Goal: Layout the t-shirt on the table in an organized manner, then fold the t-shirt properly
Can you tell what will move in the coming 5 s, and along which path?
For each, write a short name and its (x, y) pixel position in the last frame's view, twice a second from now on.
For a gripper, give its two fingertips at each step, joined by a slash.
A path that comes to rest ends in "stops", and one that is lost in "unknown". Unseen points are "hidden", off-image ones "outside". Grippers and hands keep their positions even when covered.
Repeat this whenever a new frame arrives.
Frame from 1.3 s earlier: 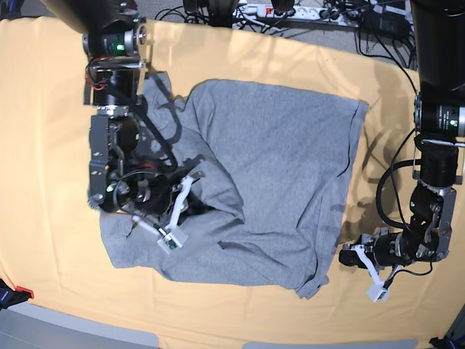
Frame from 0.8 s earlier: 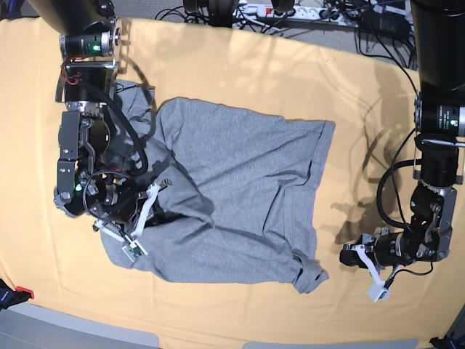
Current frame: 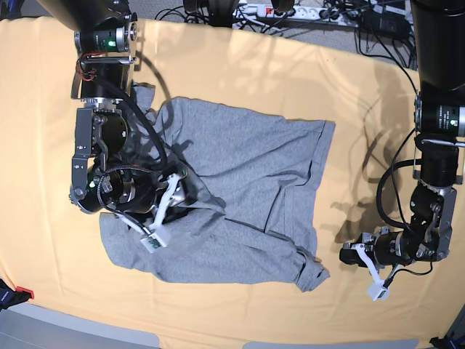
grey t-shirt: (217, 192) (217, 191) (218, 191) (218, 190) (219, 190) (220, 189) (222, 189) (225, 188) (235, 181) (237, 178) (238, 177)
robot's left gripper: (343, 256)/(343, 256) (342, 256)/(342, 256) (342, 256)/(342, 256) (342, 256)/(342, 256) (342, 256)/(342, 255) (342, 256)/(342, 256) (342, 256)/(342, 256) (343, 256)/(342, 256) (341, 257)/(341, 257) (341, 256)/(341, 256) (340, 244)/(340, 244)
robot's right gripper: (199, 199)/(179, 212) (193, 191)/(191, 192) (224, 174)/(212, 186) (202, 195)/(201, 195) (196, 192)/(183, 203) (164, 210)/(150, 218) (176, 199)/(158, 211) (170, 239)/(168, 240) (262, 252)/(260, 253) (287, 201)/(269, 232) (234, 177)/(214, 201)

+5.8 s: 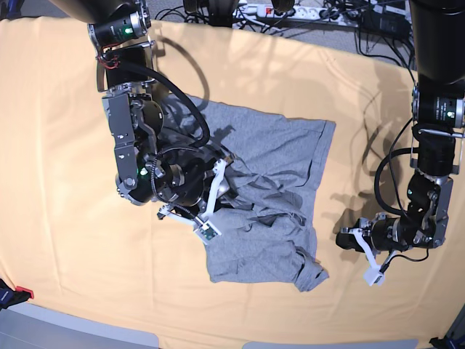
grey t-shirt: (238, 177) (238, 177) (237, 178) (237, 180) (235, 183) (226, 187) (217, 192) (211, 190) (204, 187) (201, 186) (200, 186)
robot's right gripper: (240, 195)/(226, 207) (242, 194)/(227, 202) (243, 198)/(227, 207) (230, 214)/(228, 215) (202, 239)/(201, 240) (145, 251)/(143, 251) (88, 248)/(86, 248) (66, 200)/(64, 200) (60, 175)/(58, 175) (72, 190)/(56, 191) (68, 177)/(58, 180)

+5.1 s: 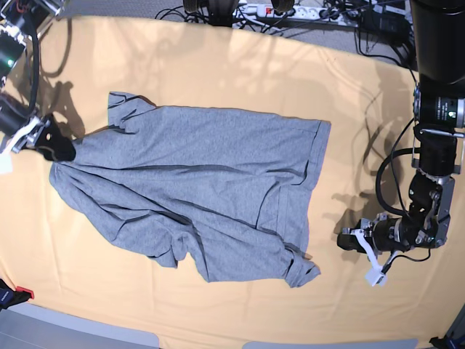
grey t-shirt: (200, 186) (200, 186) (200, 186) (200, 186) (200, 186) (197, 184) (192, 177) (188, 169) (185, 163) stops
robot's left gripper: (340, 242)/(340, 242) (340, 242)/(340, 242) (340, 242)/(340, 242) (340, 242)/(340, 241) (340, 242)/(340, 242) (340, 241)/(340, 241) (336, 239)/(336, 239) (337, 230)/(337, 230) (361, 216)/(361, 216) (349, 172)/(346, 170) (353, 144)/(345, 132)
robot's right gripper: (71, 161)/(62, 164) (99, 118)/(90, 120) (116, 103)/(106, 103) (140, 103)/(131, 105) (135, 105)/(134, 105) (98, 95)/(97, 96) (110, 41)/(108, 42) (86, 10)/(84, 10) outside/(81, 2) (93, 19)/(77, 26) (93, 22)/(77, 29)

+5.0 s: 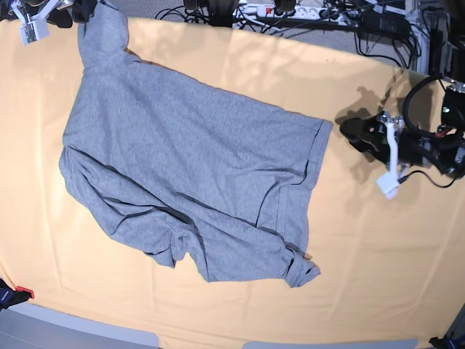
grey t-shirt: (185, 163) (185, 163) (186, 163) (197, 158) (225, 145) (244, 136) (253, 132) (255, 132) (261, 131) (268, 132) (273, 134)
robot's left gripper: (351, 142)/(343, 131) (329, 142)/(318, 137) (307, 121)/(301, 118) (327, 116)/(326, 115) (411, 126)/(409, 125) (433, 107)/(432, 107) (444, 121)/(442, 121) (438, 124)/(436, 123) (462, 127)/(460, 127) outside outside
robot's right gripper: (93, 22)/(77, 29) (93, 22)/(77, 29) (93, 22)/(77, 29) (93, 32)/(77, 38) (92, 32)/(76, 38) (85, 55)/(68, 62) (82, 98)/(64, 101) (129, 65)/(114, 71) (138, 65)/(122, 72) (162, 42)/(148, 50) (172, 45)/(157, 54)

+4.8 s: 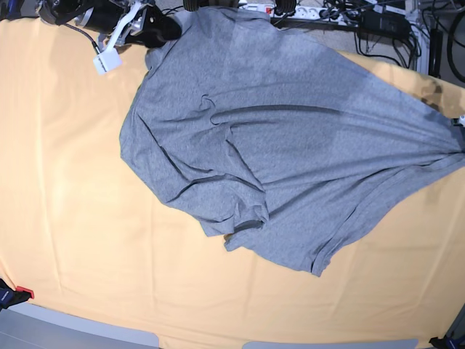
grey t-shirt: (273, 134) (273, 134) (273, 134) (265, 133) (244, 128) (232, 127) (228, 121) (231, 120) stops
robot's left gripper: outside outside outside outside (428, 151)/(426, 150) (413, 126)/(412, 125) (406, 96)/(404, 95) (392, 64)/(391, 63) (410, 120)/(389, 99) (408, 189)/(383, 176) (392, 243)/(372, 241)
robot's right gripper: (179, 38)/(165, 47) (172, 44)/(156, 53) (169, 45)/(159, 50) (140, 57)/(138, 58) (64, 84)/(62, 85) (34, 75)/(32, 76) (37, 61)/(35, 62) (48, 41)/(46, 42) (55, 44)/(38, 52) (56, 56)/(39, 64) (56, 58)/(39, 66)

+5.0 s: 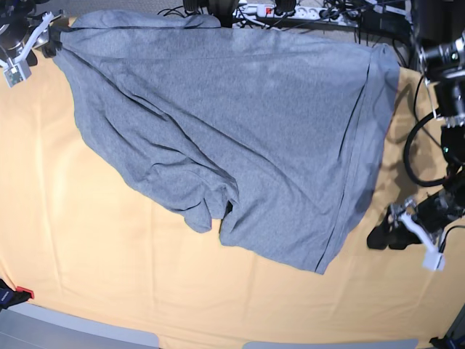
grey t-shirt: (234, 120) (234, 120) (235, 120) (242, 125) (244, 127) (244, 129) (225, 135) (219, 153) (216, 160) stops
robot's left gripper: (392, 243)/(372, 241) (359, 247)/(338, 251) (335, 243)/(323, 245) (375, 236)/(374, 236) (399, 221)/(398, 222) (381, 219)/(379, 219) (365, 222)/(364, 222) (369, 288)/(368, 288) (342, 315)/(341, 315) (358, 294)/(340, 295) (368, 292)/(351, 294)
robot's right gripper: (56, 58)/(39, 66) (56, 58)/(39, 66) (55, 60)/(38, 67) (53, 94)/(36, 101) (106, 152)/(90, 160) (124, 171)/(115, 172) (92, 207)/(91, 207) (62, 244)/(60, 244) (55, 249)/(53, 249) (67, 249)/(52, 250) (94, 241)/(77, 244)

